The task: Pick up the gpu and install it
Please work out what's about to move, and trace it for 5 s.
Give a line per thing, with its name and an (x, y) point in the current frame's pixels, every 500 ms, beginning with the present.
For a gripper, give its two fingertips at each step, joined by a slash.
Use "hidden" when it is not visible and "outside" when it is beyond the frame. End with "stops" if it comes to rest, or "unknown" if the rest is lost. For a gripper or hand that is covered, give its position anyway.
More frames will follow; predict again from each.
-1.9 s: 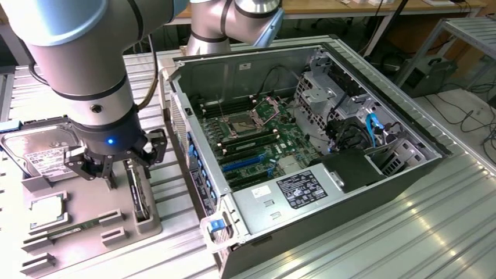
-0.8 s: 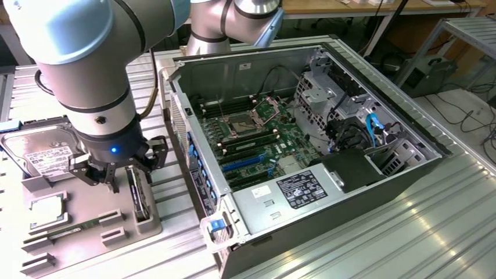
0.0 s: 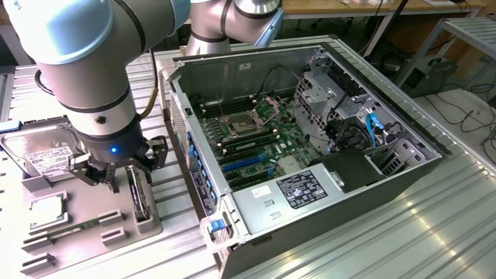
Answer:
gripper: (148, 181)/(119, 189) (148, 181)/(119, 189) (149, 183)/(120, 191) (149, 184)/(120, 192) (146, 185)/(123, 191) (146, 185)/(125, 191) (142, 187)/(130, 190) (141, 187)/(131, 190) (141, 187)/(131, 190) (141, 185)/(131, 188) (140, 182)/(129, 184)

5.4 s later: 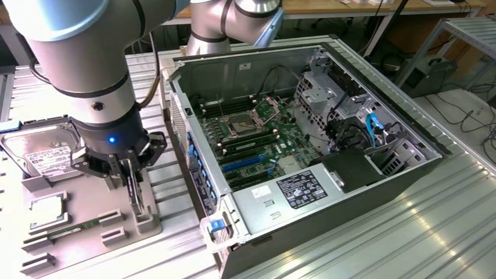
graphics card: (133, 183) (132, 180) (131, 178) (130, 177) (130, 176) (129, 175) (129, 174) (129, 174) (128, 172) (128, 170) (126, 167)
gripper: (139, 179)/(128, 182) (138, 176)/(127, 178) (137, 173)/(126, 176) (137, 172)/(126, 175) (136, 172)/(126, 175) (136, 171)/(125, 174) (136, 170)/(125, 173) (135, 169)/(124, 172) stops

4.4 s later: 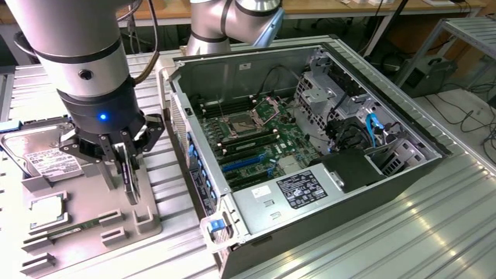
graphics card: (128, 170) (127, 167) (125, 164) (124, 161) (122, 157) (121, 153) (120, 150) (119, 149) stops
gripper: (135, 167)/(123, 169) (134, 166)/(123, 168) (133, 163)/(122, 166) (132, 160)/(121, 162) (131, 155)/(119, 158) (128, 148)/(116, 151) (128, 147)/(115, 149) (127, 145)/(115, 148) stops

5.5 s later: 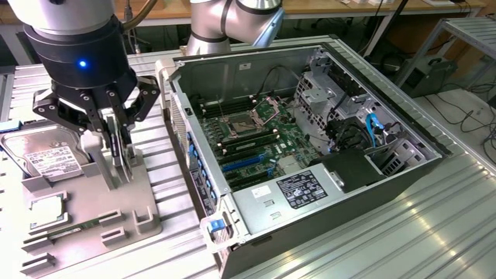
graphics card: (118, 144) (117, 143) (117, 142) (116, 141) (116, 140) (116, 139) (115, 137) (115, 135) (114, 131) (112, 127) (110, 124)
gripper: (126, 141)/(113, 144) (126, 140)/(113, 142) (125, 139)/(112, 142) (125, 138)/(112, 141) (125, 137)/(112, 140) (124, 136)/(111, 139) (124, 134)/(111, 137) (123, 132)/(110, 135) (122, 129)/(109, 131) (121, 125)/(107, 128) (120, 122)/(106, 125)

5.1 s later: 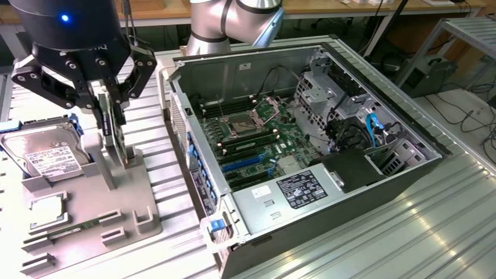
graphics card: (110, 123) (109, 120) (108, 117) (107, 114) (107, 111) (106, 109) (105, 105) (104, 102) (104, 99) (102, 95) (101, 93)
gripper: (120, 121)/(106, 124) (119, 118)/(104, 121) (118, 116)/(103, 118) (117, 113)/(102, 116) (116, 110)/(101, 112) (115, 107)/(100, 110) (114, 104)/(99, 107) (113, 101)/(98, 103) (113, 98)/(97, 101) (111, 94)/(95, 97) (110, 91)/(94, 94)

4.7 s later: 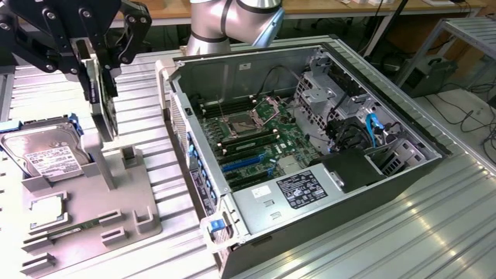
graphics card: (102, 94) (101, 92) (102, 90) (107, 89) (111, 89) (117, 87) (123, 86) (135, 84) (140, 83) (144, 83) (149, 82)
gripper: (111, 93)/(95, 96) (110, 90)/(94, 93) (110, 90)/(94, 93) (115, 90)/(99, 92) (121, 89)/(105, 91) (126, 88)/(110, 90) (132, 87)/(116, 89) (139, 86)/(123, 88) (146, 85)/(131, 87) (149, 84)/(134, 87) (154, 84)/(139, 86)

